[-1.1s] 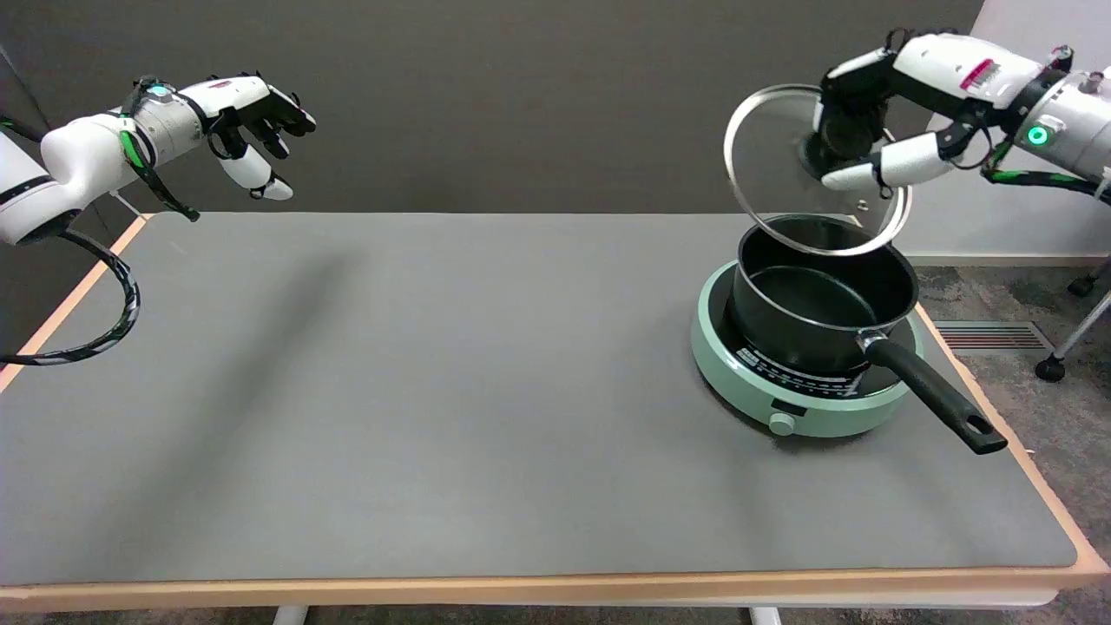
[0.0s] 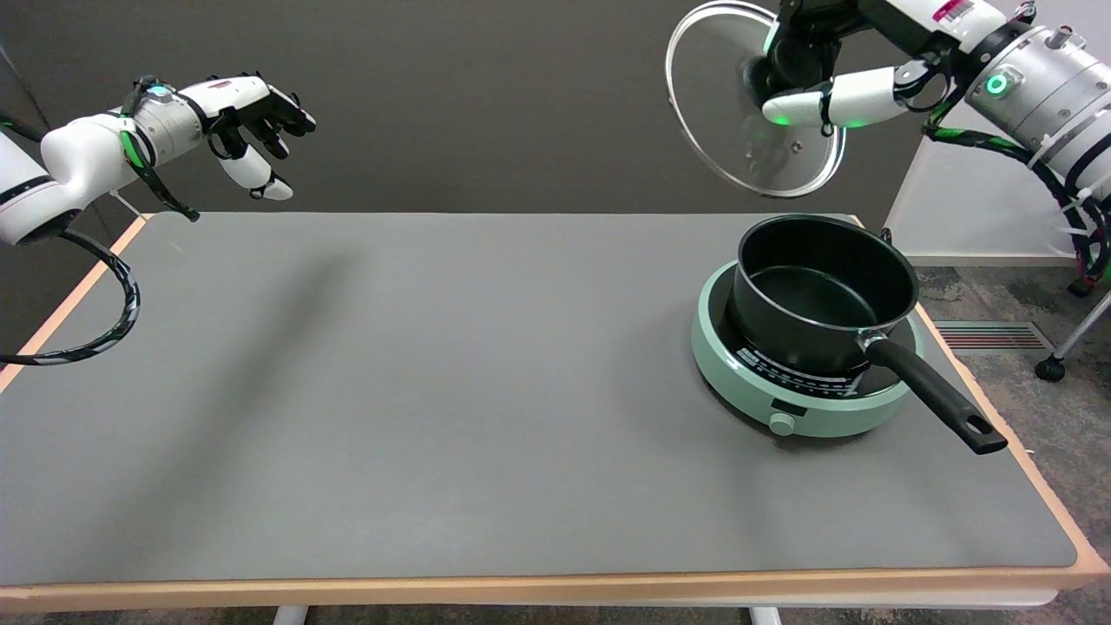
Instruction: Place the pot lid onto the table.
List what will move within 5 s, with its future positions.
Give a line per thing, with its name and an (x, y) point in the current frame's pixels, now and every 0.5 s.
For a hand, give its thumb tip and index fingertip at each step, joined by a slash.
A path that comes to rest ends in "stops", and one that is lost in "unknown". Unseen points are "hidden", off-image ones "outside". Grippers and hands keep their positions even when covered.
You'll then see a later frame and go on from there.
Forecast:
glass pot lid with black knob: (757, 101) (705, 101) (654, 102) (607, 117) (581, 189) (554, 261) (551, 295) (581, 274) (605, 260) (623, 252) (637, 246)
right robot hand: (766, 111)/(760, 85) (714, 112)/(709, 86) (663, 112)/(657, 86) (616, 127)/(609, 102) (586, 196)/(575, 177) (557, 266)/(541, 252) (550, 298)/(532, 288) (575, 275)/(561, 267) (595, 260)/(583, 253) (613, 250)/(601, 244) (626, 244)/(615, 237)

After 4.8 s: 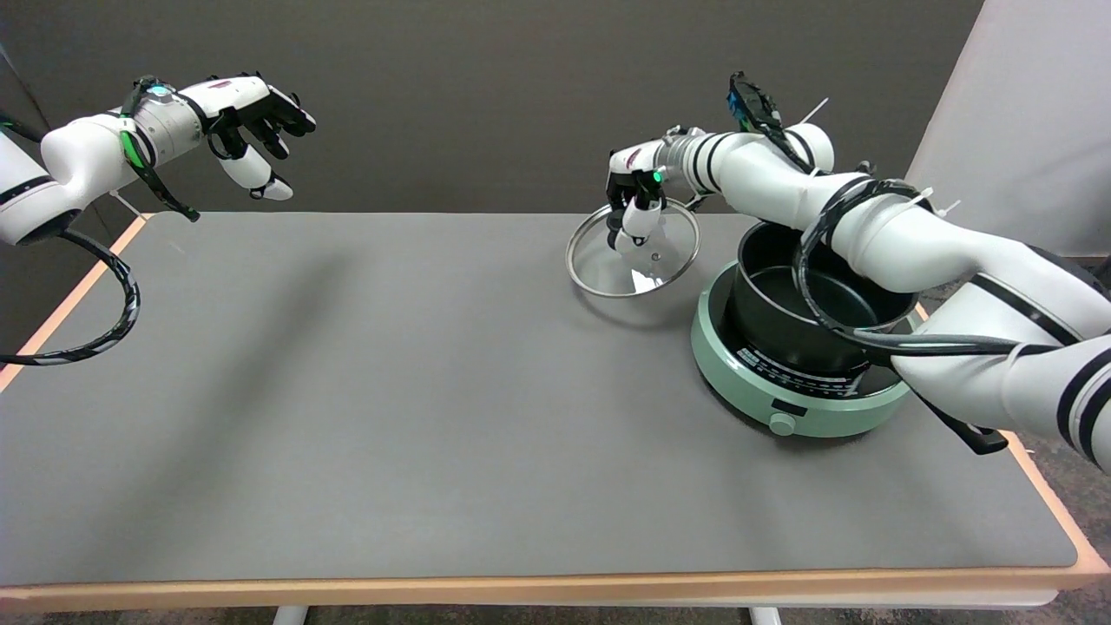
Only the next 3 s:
right robot hand: (623, 245)/(611, 238) (631, 242)/(620, 235) (638, 244)/(628, 236) (646, 249)/(633, 241) (645, 242)/(628, 225) (639, 229)/(620, 194) (632, 215)/(611, 163)

